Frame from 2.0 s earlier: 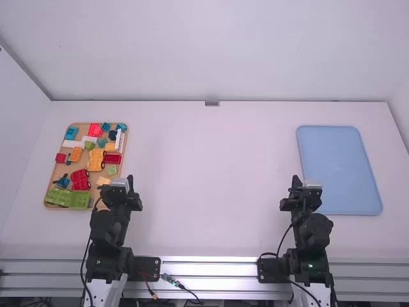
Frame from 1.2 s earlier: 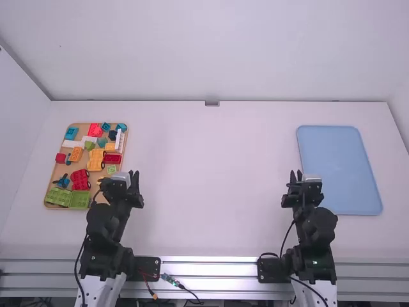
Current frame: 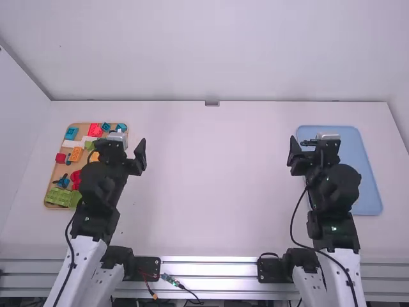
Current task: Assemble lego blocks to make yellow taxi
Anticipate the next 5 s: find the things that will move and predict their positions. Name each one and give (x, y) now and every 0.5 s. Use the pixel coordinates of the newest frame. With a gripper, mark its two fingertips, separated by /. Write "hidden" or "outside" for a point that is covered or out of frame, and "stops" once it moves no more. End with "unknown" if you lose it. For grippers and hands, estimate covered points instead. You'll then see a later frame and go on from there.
robot's left gripper: (122, 138)/(144, 140) (128, 139)/(154, 142) (127, 137)/(155, 139) (112, 139)/(141, 135) (101, 136)/(131, 133) (71, 138)/(101, 133) (69, 147)/(95, 143) (77, 158)/(101, 157) (82, 161)/(102, 161) (84, 165)/(105, 163) (86, 168)/(106, 167)
robot's right gripper: (292, 136)/(316, 135) (284, 127)/(315, 126) (274, 129)/(303, 127) (270, 136)/(298, 134) stops

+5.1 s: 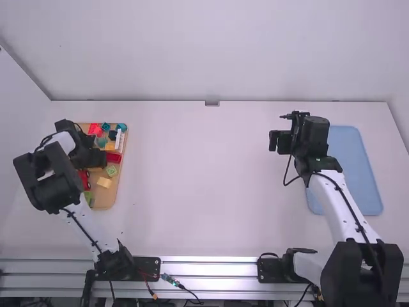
yellow wheeled lego car base: (96, 160) (96, 160) (96, 160) (120, 144) (152, 139) (204, 176) (205, 189) stops
robot's left gripper: (85, 166)/(106, 165) (91, 166)/(105, 165) (91, 166)/(105, 164) (89, 158)/(103, 156) (148, 141)/(159, 149) (200, 172)/(201, 187) (200, 182)/(199, 197) (203, 180)/(202, 194) (201, 183)/(200, 197) (201, 183)/(200, 199) (196, 179)/(195, 202)

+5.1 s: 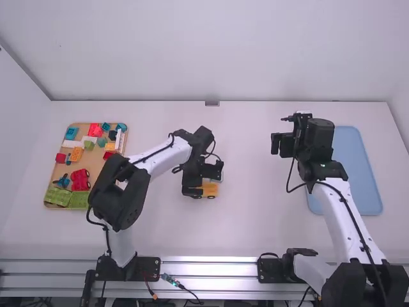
robot's left gripper: (198, 174)/(196, 197) (152, 136)/(163, 158) (91, 132)/(118, 131) (93, 151)/(117, 139) (98, 182)/(113, 159) (97, 194)/(107, 170) (92, 197)/(103, 173) (88, 197)/(100, 174) (91, 192)/(102, 172) (97, 191)/(108, 172) (98, 195)/(108, 178)

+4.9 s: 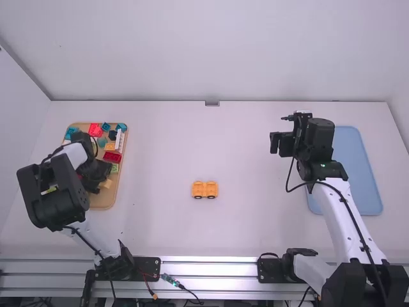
small yellow lego brick: (105, 183) (106, 184) (105, 184) (105, 185) (104, 172) (129, 158) (169, 174) (172, 183) (173, 189) stops
robot's left gripper: (98, 193)/(107, 176) (100, 192)/(107, 178) (102, 188)/(105, 182) (102, 188)/(105, 182) (94, 176)/(99, 170) (126, 149)/(134, 147) (173, 170)/(174, 176) (173, 188)/(170, 194) (176, 186)/(175, 193) (177, 179)/(176, 201) (177, 170)/(176, 193)

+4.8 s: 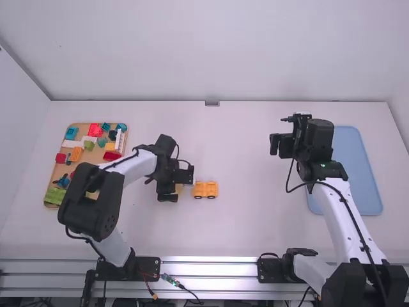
robot's left gripper: (177, 177)/(176, 201) (177, 157)/(178, 181) (178, 152)/(179, 177) (182, 155)/(176, 179) (188, 162)/(184, 187) (187, 163)/(184, 188) (182, 172)/(182, 197) (177, 179)/(178, 203) (174, 174)/(175, 199) (177, 173)/(177, 198) (179, 177)/(180, 200)
robot's right gripper: (271, 136)/(299, 133) (271, 136)/(299, 134) (272, 136)/(300, 134) (250, 152)/(269, 131) (225, 182)/(232, 157) (213, 195)/(216, 169) (212, 199)/(214, 173) (209, 197)/(210, 173) (210, 202)/(212, 178) stops

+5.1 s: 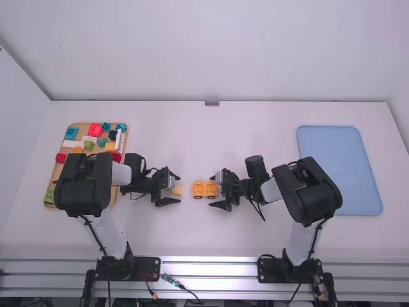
small yellow lego brick: (174, 189) (174, 189) (174, 189) (175, 188) (175, 187) (176, 187) (177, 184) (180, 181) (186, 182) (195, 183) (194, 182)
robot's left gripper: (181, 180)/(181, 201) (180, 184)/(180, 197) (180, 186)/(180, 194) (180, 187)/(180, 193) (180, 185)/(180, 191) (181, 184)/(181, 191) (181, 182)/(181, 188) (186, 179)/(185, 185) (190, 179)/(190, 185) (199, 180)/(199, 186) (198, 179)/(198, 185)
robot's right gripper: (210, 203)/(211, 179) (210, 203)/(211, 179) (210, 203)/(211, 179) (210, 203)/(211, 179) (208, 202)/(210, 178) (206, 202)/(207, 178) (207, 199)/(208, 176) (204, 201)/(205, 179) (204, 195)/(205, 181) stops

